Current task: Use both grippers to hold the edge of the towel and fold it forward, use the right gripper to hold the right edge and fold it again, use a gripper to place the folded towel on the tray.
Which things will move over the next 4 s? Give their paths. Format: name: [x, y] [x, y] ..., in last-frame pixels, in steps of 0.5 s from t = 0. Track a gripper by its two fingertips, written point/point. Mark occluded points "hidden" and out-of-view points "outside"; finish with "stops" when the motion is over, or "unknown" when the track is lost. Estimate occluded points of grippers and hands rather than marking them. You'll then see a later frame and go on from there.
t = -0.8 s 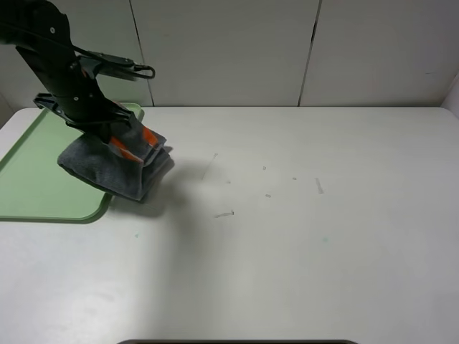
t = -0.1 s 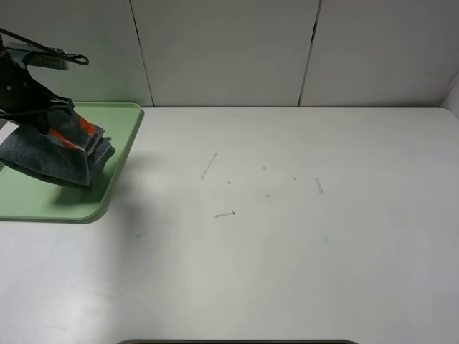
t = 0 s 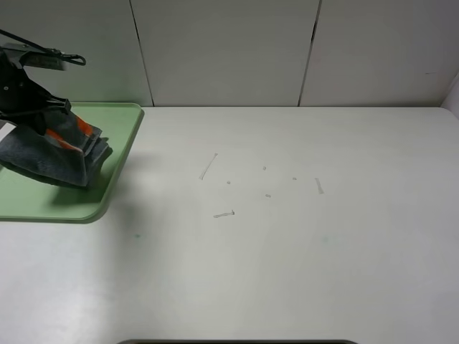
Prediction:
folded gray towel with orange stripes: [54, 149] [53, 156] [52, 163] stops
left gripper: [42, 135]/[48, 130] [24, 131]/[54, 132] [6, 127]/[61, 133] [1, 130]/[57, 139] [0, 161]/[36, 166] outside outside outside outside

